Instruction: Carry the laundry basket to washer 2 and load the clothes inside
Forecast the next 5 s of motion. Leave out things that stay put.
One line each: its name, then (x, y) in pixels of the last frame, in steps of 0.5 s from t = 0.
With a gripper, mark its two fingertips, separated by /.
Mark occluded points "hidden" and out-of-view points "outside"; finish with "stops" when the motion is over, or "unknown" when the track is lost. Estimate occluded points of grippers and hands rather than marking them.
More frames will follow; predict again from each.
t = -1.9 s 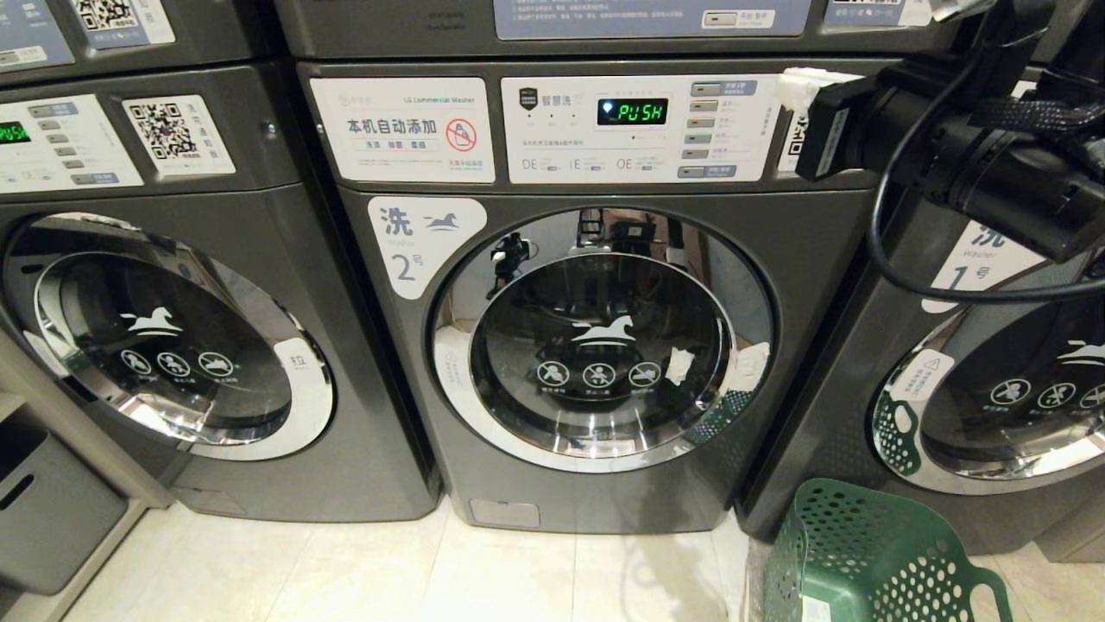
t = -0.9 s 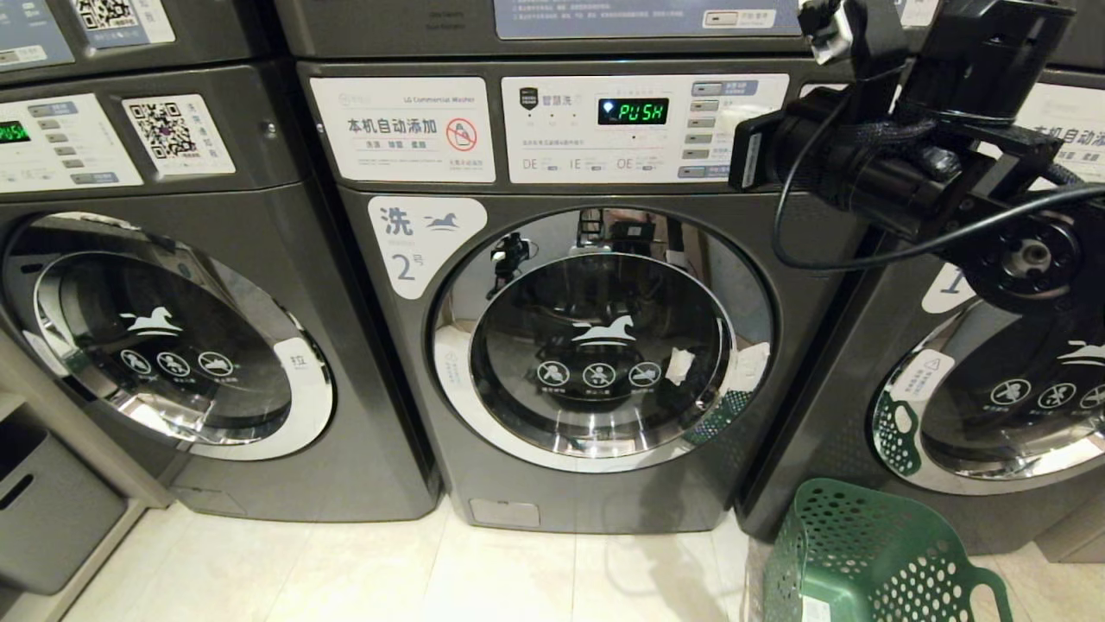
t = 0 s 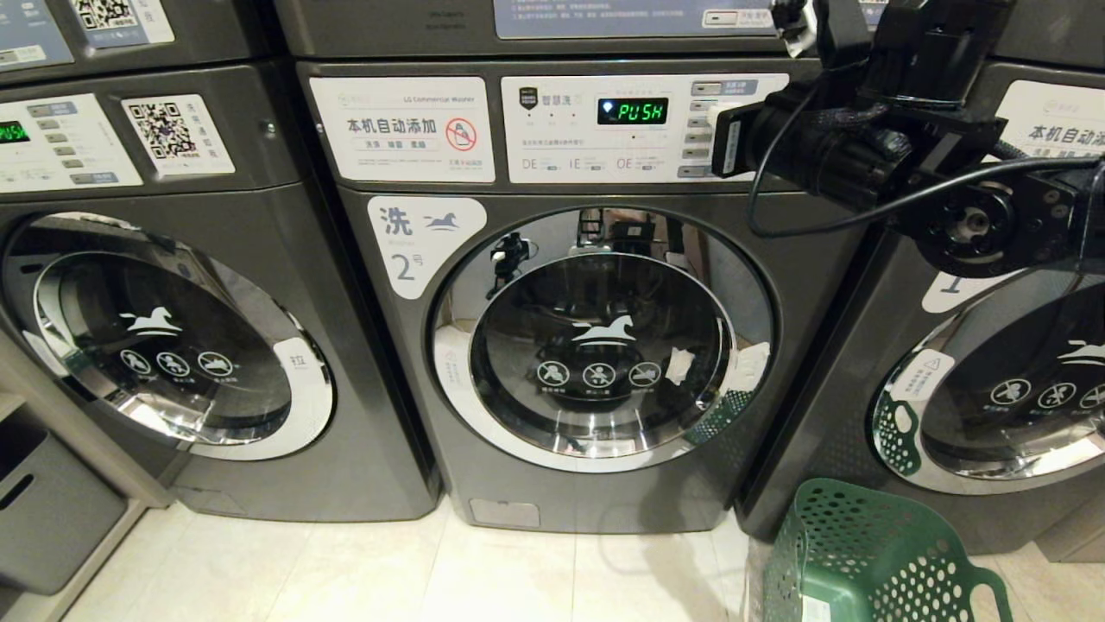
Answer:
robot's right gripper: (717, 110)/(720, 109) (707, 119)/(710, 118) (726, 177)/(729, 176) (743, 180)/(746, 180) (728, 177)/(731, 177) (711, 167)/(714, 167) (705, 162)/(708, 162) (697, 166)/(700, 166) (692, 170)/(695, 170) (693, 183)/(696, 182) (708, 171)/(711, 171)

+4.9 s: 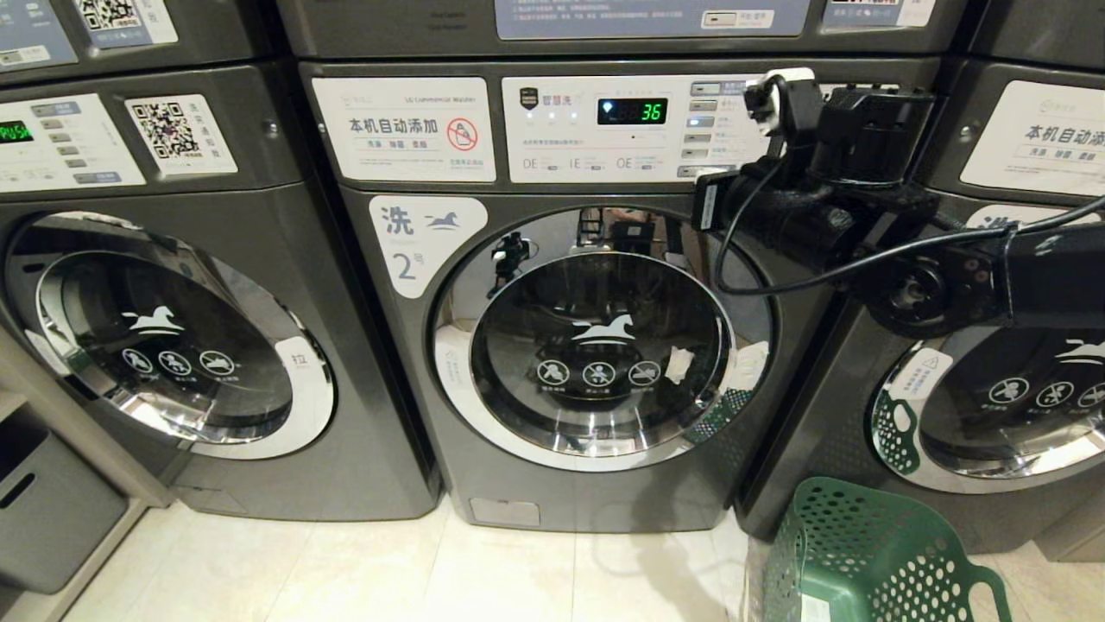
robot's right gripper: (705, 173)/(708, 172) (714, 165)/(717, 164) (703, 165)/(706, 164) (699, 164)/(702, 164) (693, 169)/(696, 169) (708, 156)/(711, 156) (708, 159)/(711, 159) (710, 180)/(713, 180) (753, 215)/(756, 214) (765, 181)/(768, 181) (738, 161)/(741, 161)

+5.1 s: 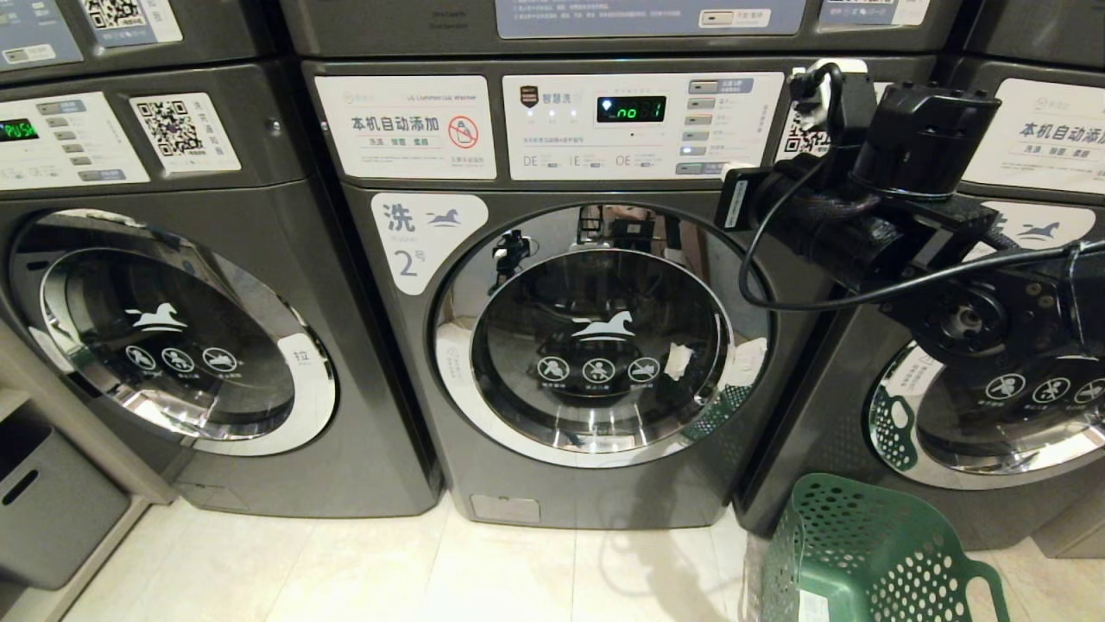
robot's right gripper: (731, 166)/(734, 166) (701, 164)/(704, 164) (688, 168)/(691, 168) (694, 170)/(697, 170) (714, 183)/(717, 183) (906, 146)/(910, 146) outside outside outside outside outside

